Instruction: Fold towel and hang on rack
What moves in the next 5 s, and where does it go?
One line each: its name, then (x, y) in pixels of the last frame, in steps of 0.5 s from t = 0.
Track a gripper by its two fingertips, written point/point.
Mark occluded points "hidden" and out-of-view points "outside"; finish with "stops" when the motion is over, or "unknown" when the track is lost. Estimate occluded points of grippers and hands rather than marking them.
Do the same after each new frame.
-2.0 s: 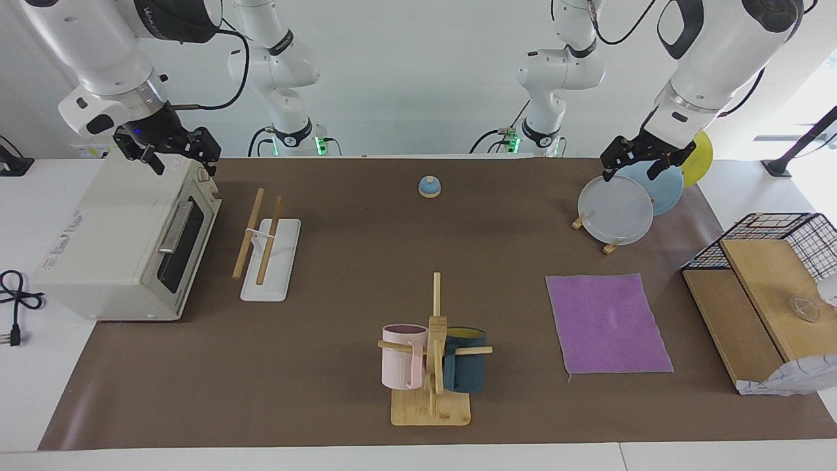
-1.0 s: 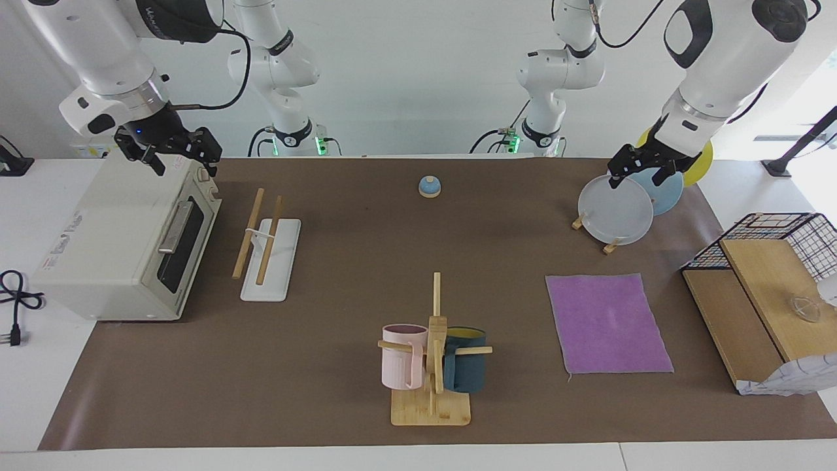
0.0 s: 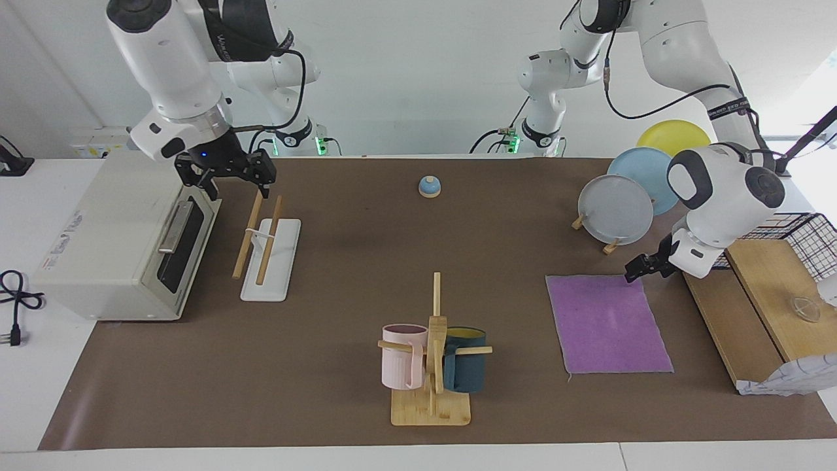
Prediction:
purple and grey towel: (608, 323) (608, 323) (608, 323) (608, 323) (608, 323) (608, 323) (608, 323) (608, 324) (598, 327) (583, 324) (582, 323)
robot's left gripper: (632, 280)/(665, 274) (628, 281)/(659, 277) (624, 283)/(653, 279) (627, 285)/(650, 283) (631, 284)/(647, 284) (639, 284)/(640, 284) (648, 287)/(648, 287) (633, 282)/(634, 282) (605, 281)/(605, 281) (562, 275)/(562, 275) (559, 270)/(578, 273)
robot's right gripper: (217, 197)/(264, 195) (272, 214)/(318, 214) (298, 223)/(343, 223) (323, 221)/(366, 222) (343, 225)/(385, 225) stops

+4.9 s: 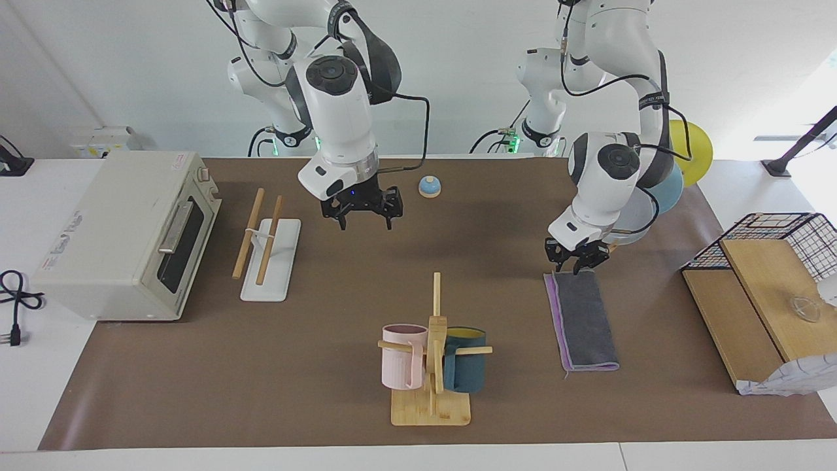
purple and grey towel: (582, 323) (582, 322) (582, 322) (582, 322) (582, 322) (582, 322) (582, 322) (581, 314) (569, 274) (532, 248) (518, 232)
robot's left gripper: (560, 271)/(575, 273) (582, 266)/(621, 270) (598, 282)/(633, 289) (587, 292)/(619, 299) (583, 293)/(609, 299) (588, 296)/(601, 299) (592, 297)/(593, 298) (591, 287)/(592, 287) (571, 259)/(572, 258) (539, 235)/(540, 234) (530, 221)/(530, 220)
robot's right gripper: (346, 227)/(388, 227) (346, 227)/(388, 227) (346, 227)/(388, 227) (349, 229)/(390, 228) (351, 227)/(392, 226) (360, 225)/(400, 227) (371, 220)/(409, 226) (406, 206)/(436, 220) (442, 191)/(466, 210) (468, 187)/(482, 210) (490, 185)/(502, 205)

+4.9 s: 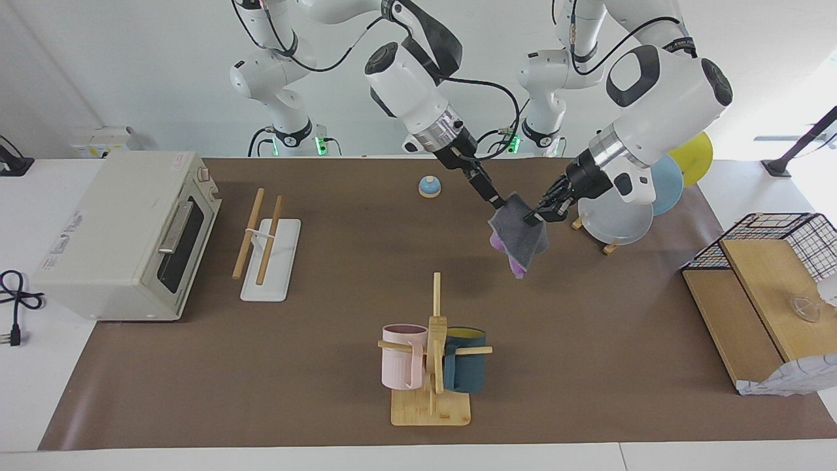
purple and grey towel: (518, 233) (518, 230) (513, 226) (511, 225) (510, 225) (510, 226) (512, 228) (513, 229) (503, 238) (496, 240) (470, 240)
robot's left gripper: (530, 223)/(531, 222) (529, 219)/(529, 218) (524, 216)/(525, 216) (523, 215)/(523, 214) (524, 216)/(524, 215) (524, 216)/(524, 215) (523, 216)/(523, 215) (522, 216)/(522, 214) (520, 217)/(520, 212) (525, 226)/(523, 196) (536, 225)/(541, 201)
robot's right gripper: (488, 185)/(500, 205) (490, 188)/(499, 208) (495, 185)/(502, 206) (490, 191)/(497, 211) (494, 188)/(502, 207) (495, 195)/(503, 214) (502, 200)/(507, 211) (505, 207)/(505, 207) (505, 207)/(505, 208) (498, 206)/(499, 207) (453, 215)/(453, 215)

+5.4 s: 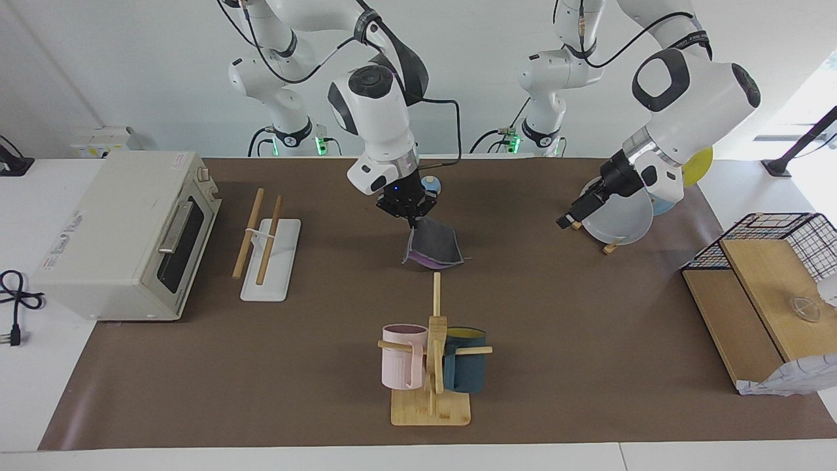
purple and grey towel: (434, 245) (358, 251) (291, 229) (273, 229) (264, 227) (259, 228) (256, 227) (256, 226) (261, 228) stops
robot's left gripper: (563, 225)/(576, 209) (588, 225)/(618, 219) (614, 219)/(654, 217) (614, 202)/(658, 202) (605, 194)/(649, 195) (602, 191)/(645, 192) stops
robot's right gripper: (414, 226)/(415, 226) (345, 227)/(346, 227) (276, 206)/(276, 206) (251, 207)/(252, 207) (226, 207)/(227, 207) (222, 215)/(223, 215) (214, 213)/(215, 213) (212, 215)/(213, 215) (209, 215)/(219, 214) (184, 209)/(226, 204) (173, 191)/(218, 185)

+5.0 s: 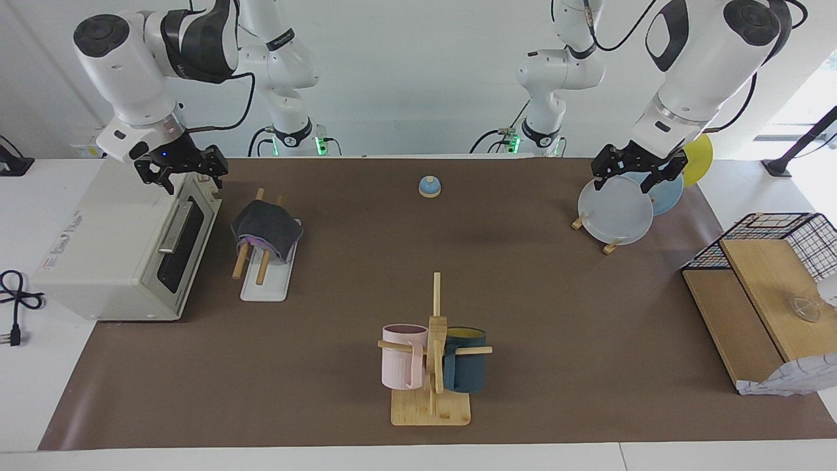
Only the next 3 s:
robot's right gripper: (173, 191)/(218, 186) (176, 170)/(221, 169) (183, 176)/(228, 176) (176, 178)/(222, 177) (169, 177)/(216, 177) stops

